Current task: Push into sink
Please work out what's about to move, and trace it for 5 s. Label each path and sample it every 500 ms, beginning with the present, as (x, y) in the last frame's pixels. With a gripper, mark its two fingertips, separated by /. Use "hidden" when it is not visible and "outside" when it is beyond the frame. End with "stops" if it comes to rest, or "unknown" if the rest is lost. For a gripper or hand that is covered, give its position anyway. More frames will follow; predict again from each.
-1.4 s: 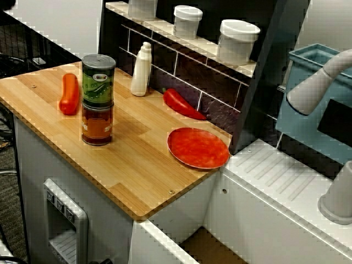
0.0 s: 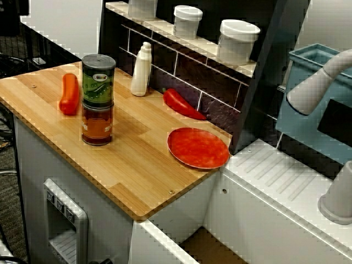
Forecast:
black robot gripper: (7, 34)/(10, 32) (23, 41)/(27, 39) (40, 48)/(43, 46) (48, 61)/(51, 58) (49, 77)/(53, 75) (55, 89)/(59, 87) (60, 94)/(63, 92) (49, 89)/(53, 87) (48, 89)/(51, 86) (46, 96)/(49, 94) (48, 106)/(52, 103)

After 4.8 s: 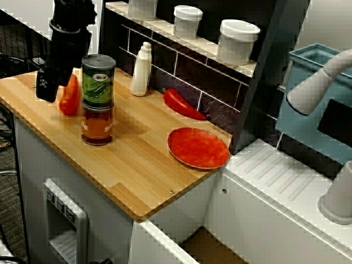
green can: (98, 81) (103, 85) (123, 95) (144, 105) (158, 112) hidden hidden hidden hidden hidden hidden
orange can of beans: (97, 121) (102, 124) (115, 132) (125, 138) (126, 138) (130, 140) (148, 149) (173, 159) (182, 163) stops
red plate: (198, 148) (198, 148) (198, 148) (198, 148) (192, 143) (180, 134) stops
black robot gripper: (45, 100)/(48, 98) (57, 115)/(60, 112) (75, 126)/(78, 124) (90, 135)/(93, 133) (95, 139)/(98, 137) (96, 149)/(99, 147) (117, 158)/(120, 156) (142, 169)/(146, 167) (152, 183)/(155, 181) (149, 183)/(153, 181) (129, 163)/(133, 161)

